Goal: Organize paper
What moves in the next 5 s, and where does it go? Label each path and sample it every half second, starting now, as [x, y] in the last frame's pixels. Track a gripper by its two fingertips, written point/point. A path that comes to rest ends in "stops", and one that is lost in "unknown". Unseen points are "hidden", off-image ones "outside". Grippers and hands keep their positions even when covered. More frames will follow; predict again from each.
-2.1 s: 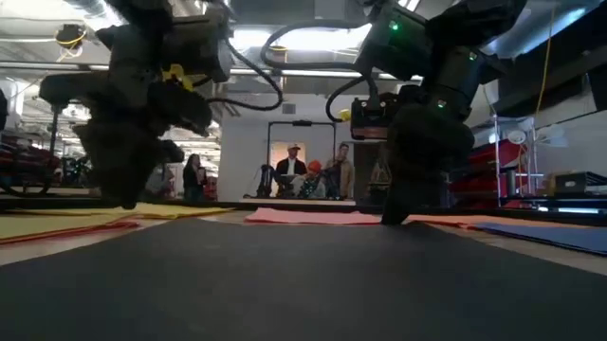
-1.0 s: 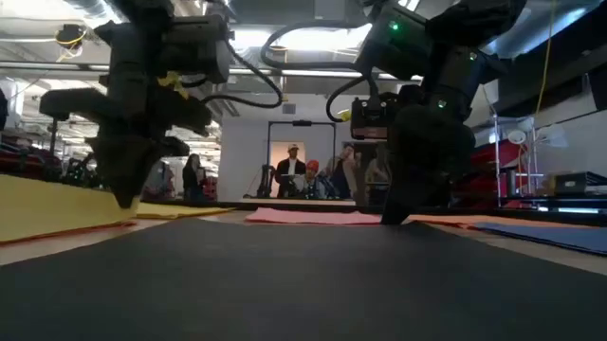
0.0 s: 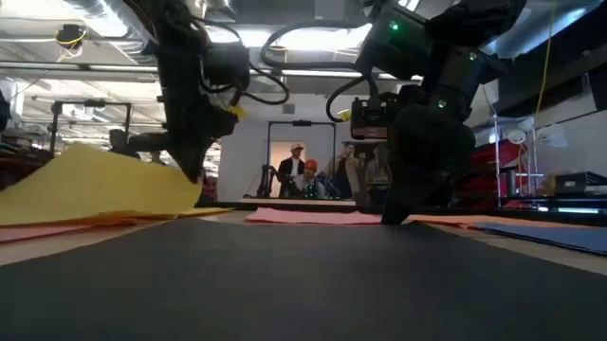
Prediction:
yellow paper sheet: [101, 192] [114, 193] [128, 193] [140, 195] [130, 206] [127, 209] [127, 209] [127, 209] [123, 208] stops
left gripper: [193, 183]/[197, 182] [200, 186]/[203, 186] [206, 189]/[210, 189] [217, 189]/[221, 189] [198, 187]/[228, 189] [199, 194]/[234, 199] [207, 203]/[240, 213] [205, 204]/[231, 213] [201, 199]/[222, 199] [145, 194]/[159, 193] [80, 204]/[88, 203]

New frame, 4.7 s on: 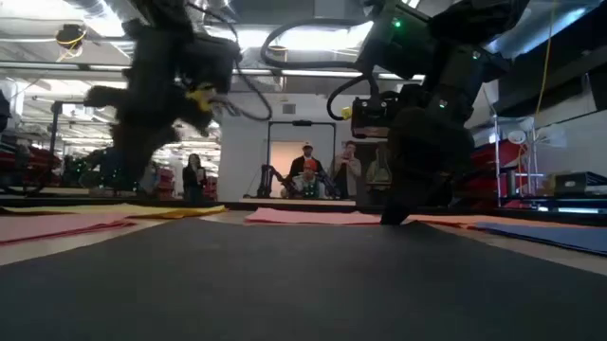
black paper sheet: [303, 271] [303, 271] [303, 271] [303, 271] [303, 271] [303, 271] [303, 271] [314, 265] [320, 260] stops
left gripper: [123, 192]/[134, 190] [51, 212]/[58, 212] [51, 213]/[57, 213] [50, 214]/[56, 214] [66, 209]/[72, 209] [107, 197]/[114, 197] [149, 181]/[156, 181] [141, 180]/[155, 180] [120, 192]/[140, 193] [113, 203]/[135, 206] [110, 208]/[133, 212]
right gripper: [387, 224]/[395, 224] [387, 224]/[395, 224] [387, 224]/[395, 224] [387, 224]/[395, 224] [387, 224]/[395, 224] [387, 224]/[395, 224] [387, 224]/[395, 224] [392, 214]/[399, 215] [391, 203]/[398, 204] [385, 196]/[392, 197] [382, 197]/[390, 198]

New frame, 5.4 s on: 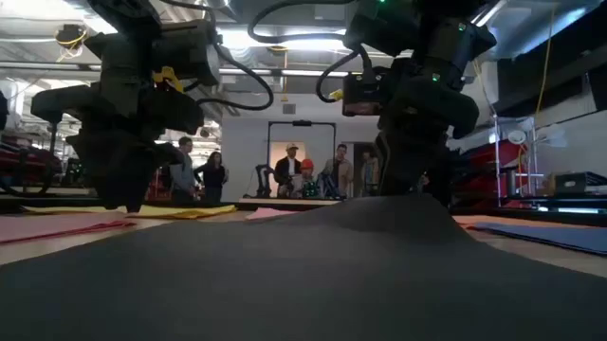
pink paper sheet: [42, 226] [42, 226] [42, 226] [42, 226] [42, 226] [42, 226] [42, 226] [42, 226] [42, 226] [44, 227] [56, 227]
left gripper: [110, 208]/[134, 212] [121, 211]/[133, 212] [123, 211]/[131, 212] [111, 209]/[127, 212] [100, 207]/[123, 211] [100, 207]/[122, 211] [101, 207]/[120, 211] [99, 209]/[118, 211] [93, 218]/[113, 213] [105, 212]/[111, 211] [138, 186]/[144, 186]
right gripper: [382, 202]/[391, 203] [379, 208]/[391, 209] [379, 211]/[393, 212] [386, 211]/[397, 212] [393, 210]/[402, 211] [393, 211]/[402, 212] [394, 211]/[402, 212] [395, 211]/[402, 212] [395, 211]/[402, 212] [396, 205]/[403, 205] [402, 171]/[408, 172]

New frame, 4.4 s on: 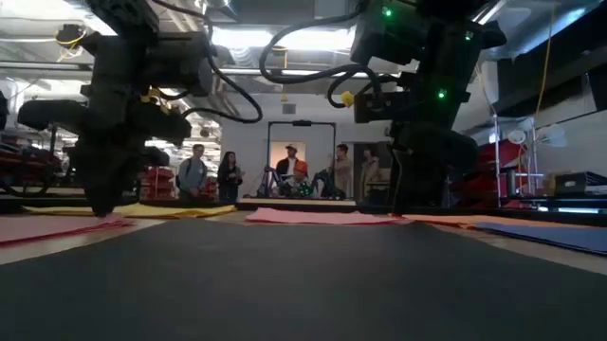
pink paper sheet: [42, 226] [54, 227] [61, 227] stops
left gripper: [99, 217]/[104, 216] [131, 191]/[138, 191] [160, 169]/[166, 168] [177, 146]/[193, 148] [178, 113]/[213, 106] [166, 90]/[211, 55] [167, 83]/[211, 45] [167, 83]/[211, 44] [166, 84]/[211, 46] stops
right gripper: [395, 211]/[402, 212] [400, 178]/[407, 178] [413, 152]/[419, 152] [358, 142]/[364, 148] [287, 146]/[295, 158] [206, 155]/[217, 169] [184, 189]/[202, 206] [173, 193]/[195, 212] [160, 195]/[184, 215] [167, 205]/[181, 216] [169, 208]/[178, 216]

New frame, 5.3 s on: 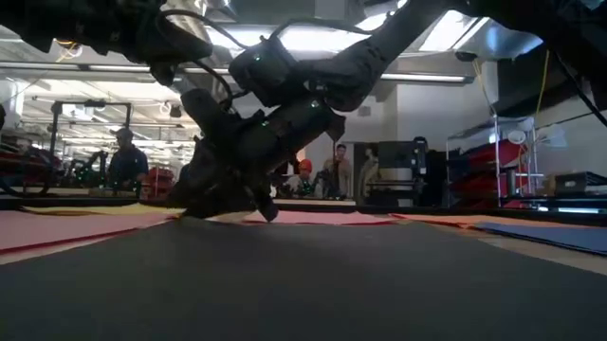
pink paper sheet: [61, 227] [61, 227] [61, 227] [61, 227] [61, 227] [61, 227] [61, 227] [61, 227] [61, 227] [81, 225] [139, 205]
left gripper: [166, 85]/[211, 49] [166, 85]/[211, 49] [166, 85]/[211, 49] [166, 85]/[211, 49] [166, 85]/[211, 49] [166, 85]/[211, 49] [166, 85]/[211, 50] [165, 88]/[210, 54] [163, 92]/[207, 61] [157, 79]/[200, 37] [149, 72]/[191, 28]
right gripper: [165, 203]/[180, 216] [165, 204]/[173, 210] [176, 204]/[185, 213] [187, 205]/[197, 216] [182, 200]/[197, 217] [173, 195]/[189, 216] [169, 194]/[183, 214] [169, 201]/[180, 216] [172, 214]/[179, 218] [190, 188]/[195, 192] [225, 143]/[229, 145]

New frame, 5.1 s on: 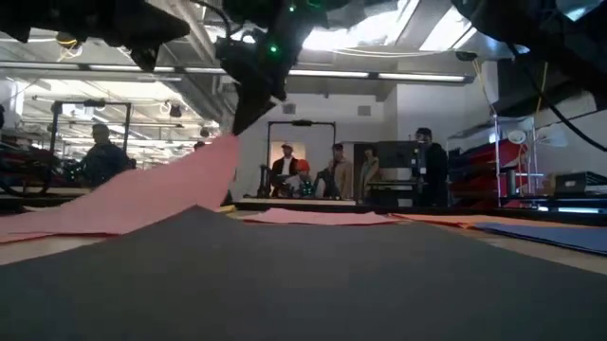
pink paper sheet: [152, 201] [235, 205] [289, 205] [319, 206] [336, 208] [346, 209] [347, 211] [347, 213] stops
left gripper: [148, 71]/[190, 28] [148, 71]/[190, 28] [148, 71]/[190, 28] [148, 71]/[190, 28] [148, 71]/[190, 28] [147, 73]/[189, 32] [145, 77]/[188, 40] [143, 88]/[187, 60] [179, 120]/[190, 115] [188, 140]/[193, 135] [191, 141]/[196, 136]
right gripper: [232, 134]/[236, 135] [292, 156]/[296, 156] [317, 162]/[321, 162] [338, 166]/[341, 166] [353, 172]/[358, 172] [363, 177]/[368, 177] [364, 182]/[369, 182] [363, 187]/[368, 187] [358, 187]/[369, 187] [358, 179]/[370, 179] [342, 161]/[350, 162]

